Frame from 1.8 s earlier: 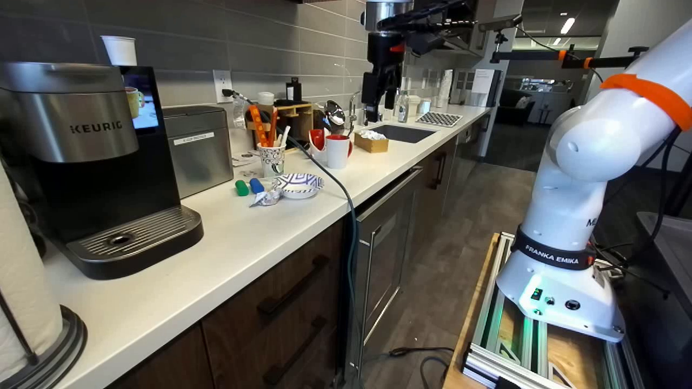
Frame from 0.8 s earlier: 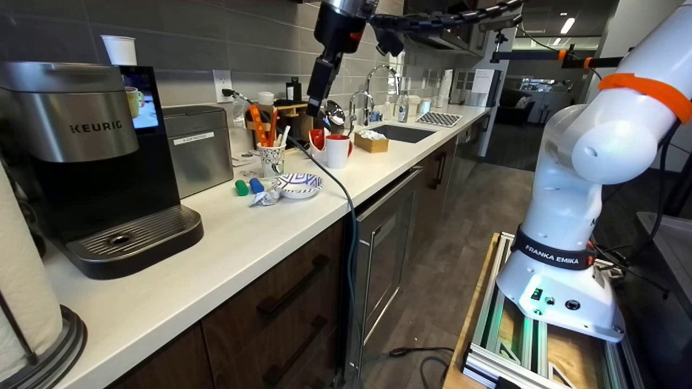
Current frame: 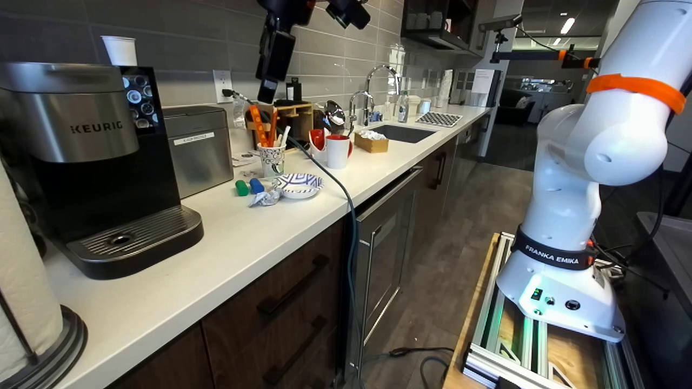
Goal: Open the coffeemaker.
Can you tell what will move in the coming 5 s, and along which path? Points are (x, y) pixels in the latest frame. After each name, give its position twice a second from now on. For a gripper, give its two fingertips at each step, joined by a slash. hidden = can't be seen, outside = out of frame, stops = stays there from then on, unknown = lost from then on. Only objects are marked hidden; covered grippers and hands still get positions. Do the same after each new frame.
gripper: (261, 79)/(265, 101) (216, 76)/(232, 106) (165, 78)/(203, 119) (138, 51)/(184, 101) outside/(146, 49) (87, 1)/(130, 68) outside/(117, 58) (64, 1)/(104, 68) outside/(95, 64) (67, 40)/(108, 106) (67, 36)/(106, 102)

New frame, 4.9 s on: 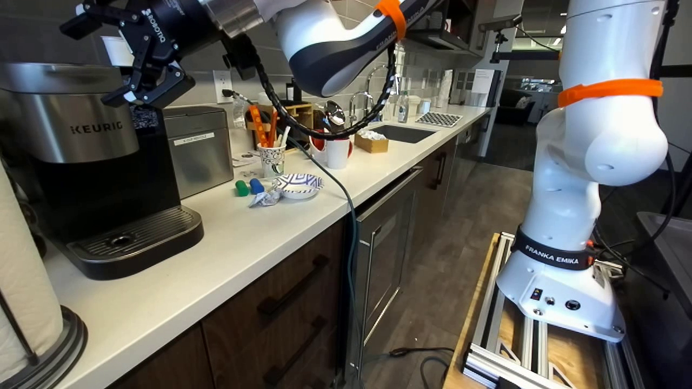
silver coffeemaker lid: (59, 77) (59, 77) (59, 77) (59, 77) (59, 77) (59, 77) (59, 77) (59, 77) (58, 67) (54, 52) (50, 45)
gripper: (66, 35)/(106, 101) (66, 28)/(105, 94) outside/(102, 61) outside/(83, 51) outside/(63, 54) (52, 29)/(100, 98) (69, 31)/(113, 95) (68, 8)/(109, 74) (62, 2)/(102, 70) outside/(81, 14) outside

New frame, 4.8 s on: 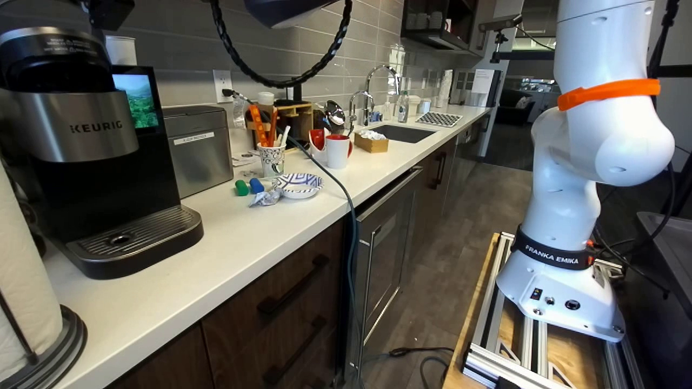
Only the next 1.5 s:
silver coffeemaker lid: (52, 49) (48, 40) (44, 34) (41, 32)

